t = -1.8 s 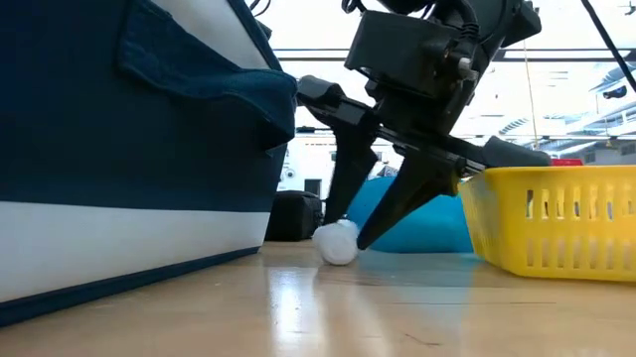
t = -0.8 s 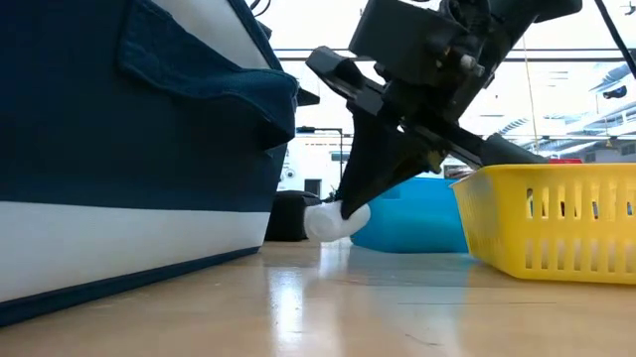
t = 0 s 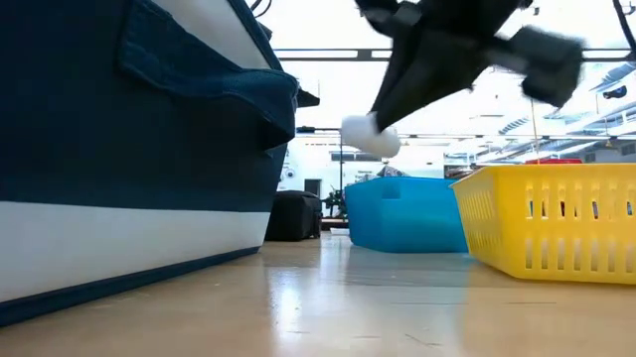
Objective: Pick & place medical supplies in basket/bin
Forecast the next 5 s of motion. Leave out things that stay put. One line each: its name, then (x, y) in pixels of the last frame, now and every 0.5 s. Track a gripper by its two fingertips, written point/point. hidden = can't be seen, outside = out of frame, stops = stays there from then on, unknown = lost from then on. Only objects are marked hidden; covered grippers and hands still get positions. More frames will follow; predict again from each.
white gauze roll: (370, 136) (452, 163) (535, 189) (585, 207) (588, 212) (590, 214) hidden hidden hidden hidden hidden
robot's left gripper: (319, 106)/(319, 106) (319, 105)/(319, 105) (319, 105)/(319, 105) (319, 106)/(319, 106) (321, 85)/(321, 85) (231, 39)/(231, 39) (212, 63)/(212, 63) (208, 83)/(208, 83) (209, 82)/(209, 82) (209, 72)/(209, 72) (209, 76)/(209, 76)
robot's right gripper: (375, 125)/(375, 125) (527, 108)/(527, 108) (585, 144)/(585, 144) (605, 190)/(560, 191) (626, 180)/(541, 187) (634, 197)/(549, 200) (566, 98)/(504, 119) (479, 100)/(457, 97) (426, 143)/(422, 132) (419, 172)/(414, 164) (410, 165)/(413, 160)

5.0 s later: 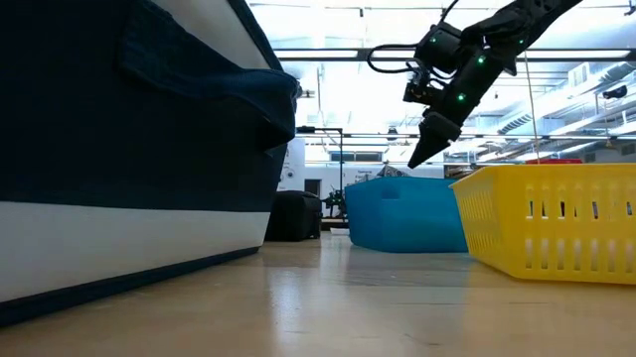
gray patterned hospital gown: (396, 200) (396, 200) (396, 200) (389, 201) (378, 201) (376, 192) (383, 167) (392, 161) (393, 179) (392, 191) (398, 188)
robot's right gripper: (410, 165)/(413, 160) (435, 177)/(446, 178) (443, 179)/(461, 186) (428, 207)/(446, 217) (421, 222)/(432, 229) (421, 216)/(421, 217) (412, 148)/(412, 149) (420, 135)/(420, 136) (430, 175)/(430, 175) (421, 164)/(425, 165) (440, 169)/(434, 160)

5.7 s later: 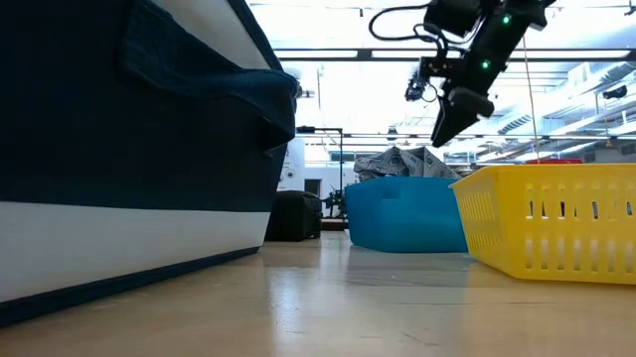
gray patterned hospital gown: (407, 184) (404, 194) (401, 203) (401, 201) (400, 200) (399, 199) (399, 199) (395, 200) (391, 200) (387, 192) (379, 161)
blue plastic bin: (417, 215) (417, 215) (417, 215) (417, 215) (417, 215) (417, 215) (417, 215) (413, 214) (410, 214) (404, 214) (400, 214)
robot's right gripper: (435, 145)/(434, 139) (423, 180)/(423, 180) (428, 238)/(428, 238) (420, 215)/(419, 214) (425, 164)/(424, 162) (486, 184)/(472, 173) (485, 215)/(471, 195) (466, 228)/(451, 204) (442, 222)/(436, 208) (435, 202)/(435, 201) (416, 145)/(416, 145)

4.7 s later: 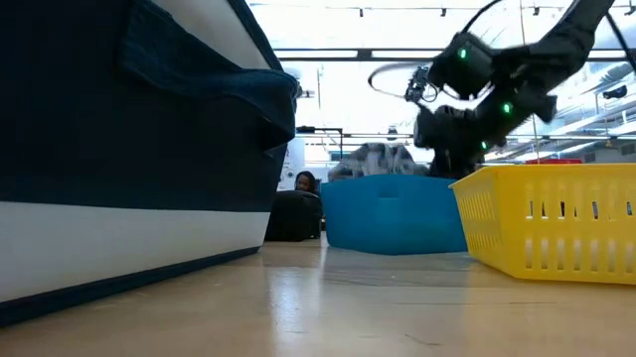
gray patterned hospital gown: (385, 186) (375, 144) (358, 99) (330, 53) (318, 25) (352, 11) (345, 12) (297, 23) (278, 16) hidden hidden
robot's left gripper: (209, 83)/(209, 83) (209, 85)/(209, 85) (208, 88)/(208, 88) (217, 73)/(216, 68) (219, 74)/(218, 67) (233, 33)/(220, 17) (275, 47)/(259, 32) (266, 44)/(258, 32) (245, 53)/(242, 45) (245, 60)/(241, 51) (245, 63)/(241, 55)
robot's right gripper: (426, 180)/(426, 179) (413, 128)/(413, 128) (396, 81)/(396, 80) (368, 20)/(368, 19) outside outside outside outside outside outside outside

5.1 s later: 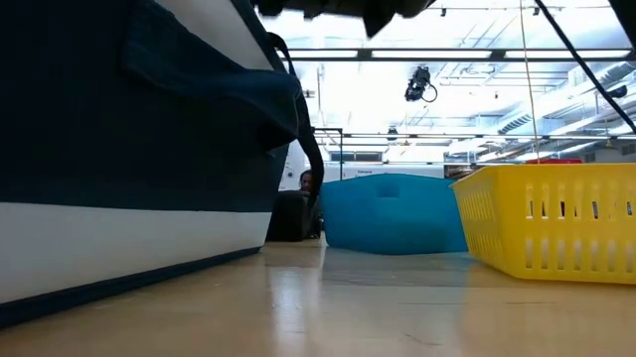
blue plastic bin: (399, 214) (399, 214) (399, 214) (399, 214) (399, 214) (399, 214) (381, 214) (377, 214) (373, 214) stops
yellow slotted basket: (558, 223) (558, 223) (558, 223) (558, 223) (558, 223) (558, 223) (468, 218) stops
robot's right gripper: outside (239, 10)/(238, 12) (431, 121)/(431, 121) outside outside outside (559, 230)/(559, 230) (519, 212)/(519, 212) (527, 176)/(524, 174) (616, 204)/(563, 185) (601, 244)/(553, 207)

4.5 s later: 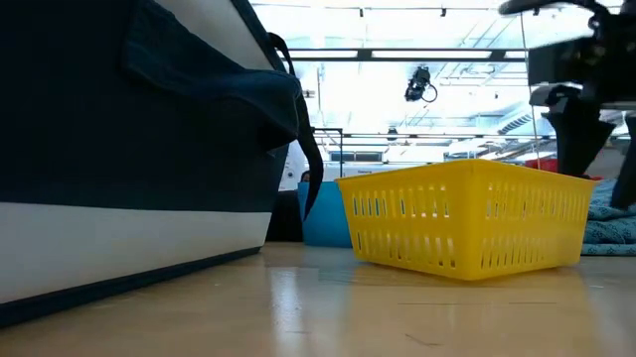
yellow slotted basket: (466, 218) (464, 218) (445, 218) (438, 218) stops
teal patterned hospital gown: (594, 222) (592, 221) (582, 222) (552, 220) (514, 174) (477, 128) (432, 83) (406, 64) (364, 49) (315, 34) (266, 19)
robot's left gripper: (247, 69)/(241, 60) (247, 69)/(241, 60) (246, 68)/(241, 59) (246, 68)/(241, 59) (246, 68)/(241, 59) (247, 72)/(242, 63) (254, 83)/(248, 76) stops
robot's right gripper: (616, 204)/(563, 185) (601, 244)/(553, 207) (579, 251)/(556, 224) (567, 226)/(566, 225) (531, 151)/(531, 150) (481, 94)/(481, 93) (446, 39)/(447, 38) outside (373, 2)/(373, 2) outside outside

